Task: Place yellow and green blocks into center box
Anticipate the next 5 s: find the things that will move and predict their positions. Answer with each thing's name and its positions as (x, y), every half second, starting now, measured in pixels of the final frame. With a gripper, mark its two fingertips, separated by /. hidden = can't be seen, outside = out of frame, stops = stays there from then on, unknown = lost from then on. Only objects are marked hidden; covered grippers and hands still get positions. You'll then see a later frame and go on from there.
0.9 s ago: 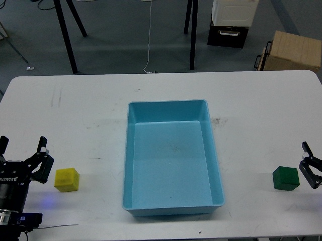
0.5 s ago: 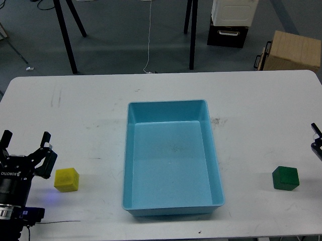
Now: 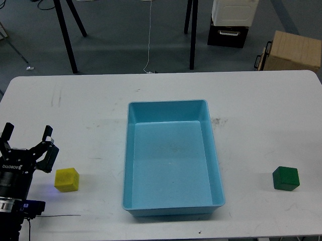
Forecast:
green block: (286, 179) (286, 179) (280, 179) (276, 179) (245, 132) (203, 127) (173, 158) (168, 162) stops
robot's left gripper: (15, 123)/(51, 127) (29, 122)/(64, 128) (38, 125)/(72, 131) (39, 129)/(72, 135) (39, 130)/(72, 136) (40, 132)/(73, 138) (45, 134)/(77, 139) (48, 134)/(80, 139) (47, 131)/(79, 137) (43, 125)/(75, 131) outside/(21, 97)
robot's right gripper: outside (300, 150)/outside (265, 164)/(290, 173) (264, 171)/(274, 174) (263, 137)/(263, 138) (163, 130)/(164, 130) (157, 159)/(184, 155) (141, 66)/(164, 86) outside/(263, 1) outside/(302, 110) outside/(296, 129)

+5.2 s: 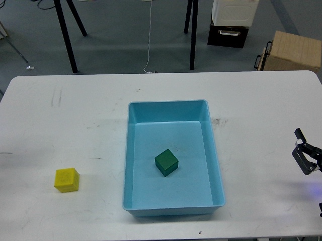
green block: (167, 163) (168, 162) (168, 162) (168, 162) (168, 162) (168, 162) (167, 162) (167, 162) (162, 159) stops
yellow block: (67, 180) (68, 179) (68, 179) (68, 179) (66, 170) (63, 160) (110, 107) (175, 159) (172, 156) (168, 149) (182, 146)
robot's left gripper: outside outside/(48, 3) (123, 107)/(96, 106) (84, 164)/(57, 160) (77, 176)/(50, 174) (60, 168)/(60, 168) (120, 97)/(120, 97) (182, 154)/(176, 152) (183, 157)/(156, 147) (181, 144)/(154, 135) (191, 94)/(162, 95)
robot's right gripper: outside/(300, 129) outside/(297, 130) outside/(292, 136) (319, 131)/(284, 141) (319, 131)/(284, 142) (317, 132)/(282, 143) (318, 134)/(283, 145) (319, 136)/(285, 147) (318, 138)/(284, 148) (317, 138)/(283, 149) (315, 138)/(281, 149)

